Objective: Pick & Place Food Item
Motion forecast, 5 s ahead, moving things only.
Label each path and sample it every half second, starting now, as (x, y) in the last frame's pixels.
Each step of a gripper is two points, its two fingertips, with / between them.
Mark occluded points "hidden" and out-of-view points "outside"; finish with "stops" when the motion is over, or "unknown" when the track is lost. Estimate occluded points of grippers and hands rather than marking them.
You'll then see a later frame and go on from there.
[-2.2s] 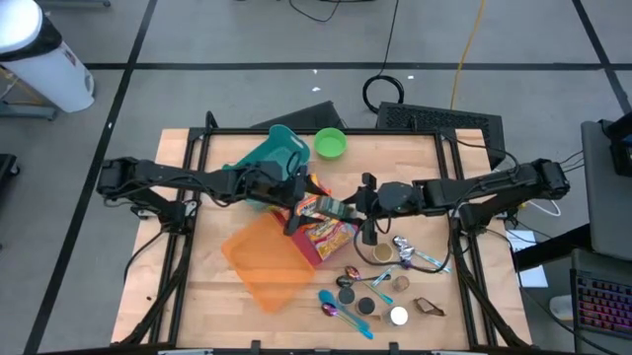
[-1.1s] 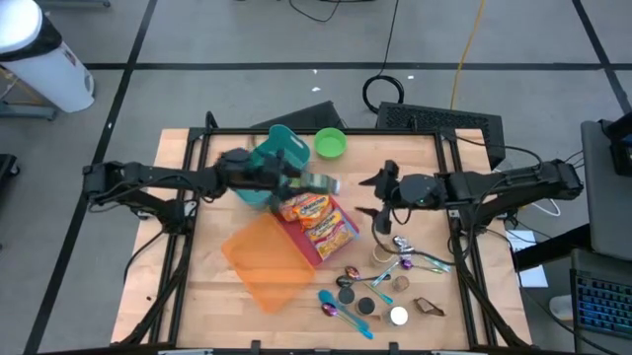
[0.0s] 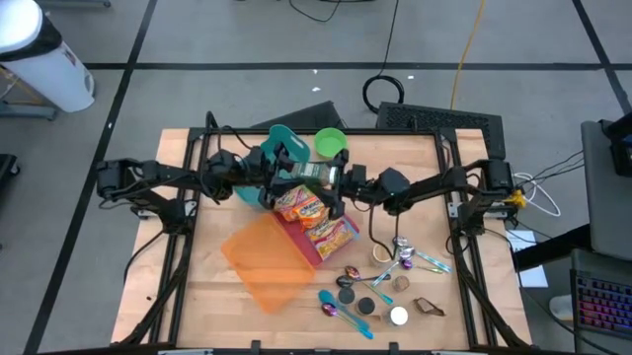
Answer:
green-labelled spice jar: (313, 173) (322, 179) (331, 185) (341, 191) (340, 197) (336, 202) (332, 203) (332, 197) (326, 188) stops
robot's left gripper: (307, 167)/(303, 180) (307, 166)/(303, 180) (317, 175)/(312, 194) (326, 191)/(325, 211) (330, 191)/(330, 212) (334, 197)/(331, 218) (334, 203)/(331, 219) (337, 189)/(334, 203) (330, 185)/(326, 199) stops
robot's right gripper: (307, 183)/(310, 164) (306, 180)/(308, 166) (325, 192)/(326, 179) (333, 203)/(334, 190) (334, 209)/(336, 196) (328, 214)/(328, 201) (324, 218)/(324, 205) (346, 213)/(350, 188) (339, 197)/(343, 176) (317, 198)/(320, 175) (315, 194)/(317, 181)

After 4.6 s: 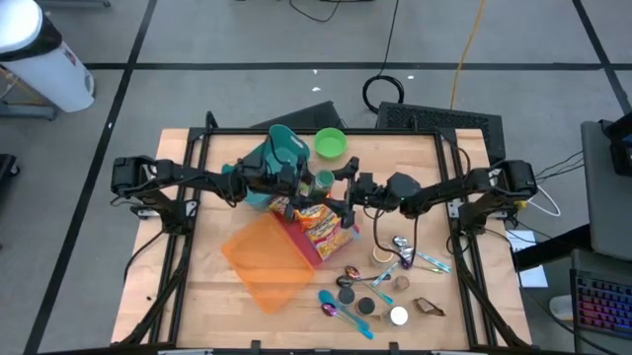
green-labelled spice jar: (323, 183) (323, 185) (333, 190) (331, 193) (330, 196) (320, 188) (299, 164) (278, 139) (278, 143) stops
robot's left gripper: (330, 186)/(327, 200) (331, 189)/(328, 205) (313, 186)/(311, 208) (329, 183)/(327, 206) (333, 187)/(331, 207) (322, 173)/(321, 187) (286, 124)/(292, 135) (275, 131)/(282, 140) (277, 136)/(284, 144) (276, 133)/(288, 148) (268, 120)/(278, 132)
robot's right gripper: (316, 196)/(319, 175) (316, 195)/(318, 181) (331, 203)/(333, 191) (328, 210)/(329, 198) (328, 211)/(330, 199) (329, 214)/(332, 193) (336, 211)/(338, 188) (335, 211)/(338, 188) (335, 211)/(338, 188) (337, 219)/(338, 196) (357, 259)/(351, 236)

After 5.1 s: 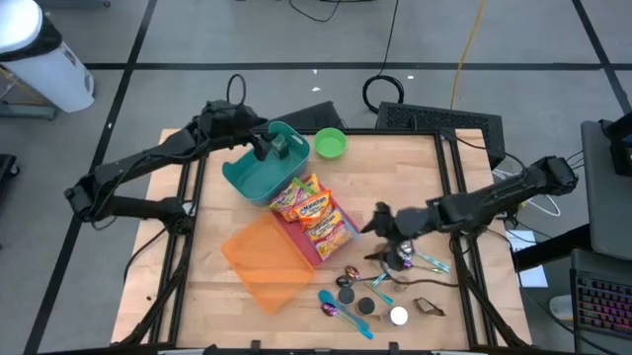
spice jar with tan top: (381, 254) (381, 254) (381, 254) (380, 256) (376, 250) (361, 236) (339, 222) (333, 220) (332, 219) (330, 218) (317, 200)
robot's left gripper: (267, 120)/(278, 133) (270, 125)/(280, 138) (271, 123)/(281, 135) (272, 120)/(282, 132) (274, 123)/(283, 133) (297, 145)/(301, 162) (322, 193)/(317, 216) (331, 199)/(326, 227) (334, 206)/(328, 232) (336, 206)/(332, 227) (322, 188)/(319, 209)
robot's right gripper: (365, 258)/(362, 234) (399, 259)/(403, 238) (388, 268)/(388, 247) (378, 269)/(377, 249) (375, 267)/(373, 250) (359, 243)/(361, 225) (335, 230)/(337, 212) stops

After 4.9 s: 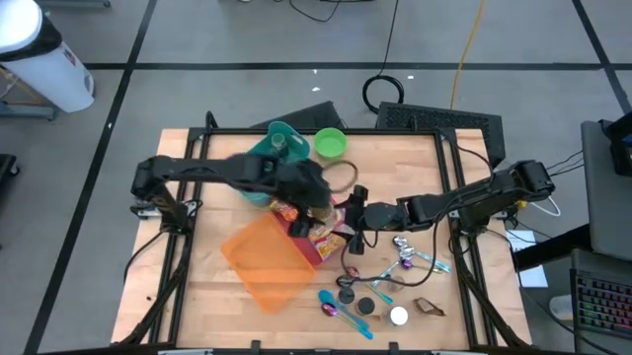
spice jar with tan top: (323, 212) (293, 153) (292, 138) (295, 144) (295, 151) (296, 153) (292, 142) (275, 155) (266, 171) stops
robot's left gripper: (327, 198)/(324, 218) (293, 137)/(296, 157) (289, 125)/(295, 139) (295, 137)/(302, 150) (294, 147)/(301, 159) (295, 143)/(304, 161) (292, 133)/(299, 148) (289, 123)/(299, 141) (284, 132)/(293, 150) (247, 155)/(259, 170) (287, 154)/(291, 170)
robot's right gripper: (331, 231)/(333, 209) (349, 225)/(352, 202) (356, 217)/(360, 196) (356, 218)/(360, 197) (356, 218)/(360, 197) (356, 218)/(360, 197) (357, 218)/(361, 197) (359, 217)/(363, 196) (359, 218)/(363, 197) (359, 218)/(363, 197) (404, 280)/(382, 258)

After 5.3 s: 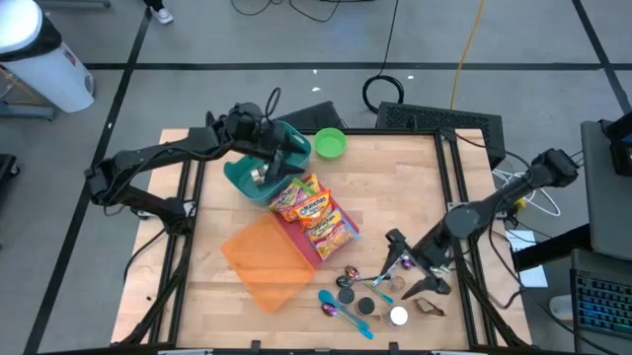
robot's left gripper: (306, 153)/(304, 171) (312, 162)/(308, 180) (278, 150)/(281, 167) stops
robot's right gripper: (403, 299)/(382, 277) (392, 289)/(376, 264) (392, 286)/(389, 261) (422, 311)/(431, 293) (430, 313)/(438, 299) (433, 302)/(434, 301) (427, 278)/(427, 278) (369, 281)/(368, 276) (385, 309)/(385, 287) (425, 309)/(434, 295) (430, 308)/(431, 307)

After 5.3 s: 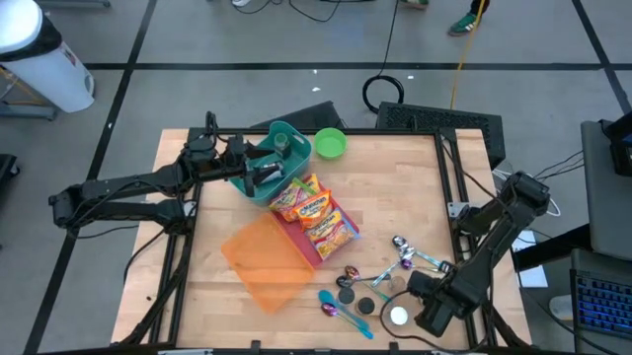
small brown food packet: (428, 305) (402, 248) (352, 199) (323, 182) (316, 179) (318, 179) (327, 177) (325, 173) (324, 171) (327, 174) (330, 177)
robot's left gripper: (275, 151)/(279, 166) (279, 157)/(283, 172) (307, 163)/(307, 178) (325, 169)/(324, 186) (323, 171)/(323, 184) (323, 178)/(323, 181) (324, 171)/(324, 171) (319, 167)/(319, 167) (321, 169)/(321, 169) (321, 170)/(321, 170) (312, 161)/(312, 171)
robot's right gripper: (434, 299)/(434, 299) (411, 246)/(411, 246) (355, 200)/(355, 200) (332, 182)/(332, 182) (324, 181)/(324, 181) (324, 181)/(324, 181) (359, 167)/(361, 157) (347, 177)/(351, 162) (325, 179)/(326, 164) (326, 172)/(326, 171) (330, 178)/(330, 177)

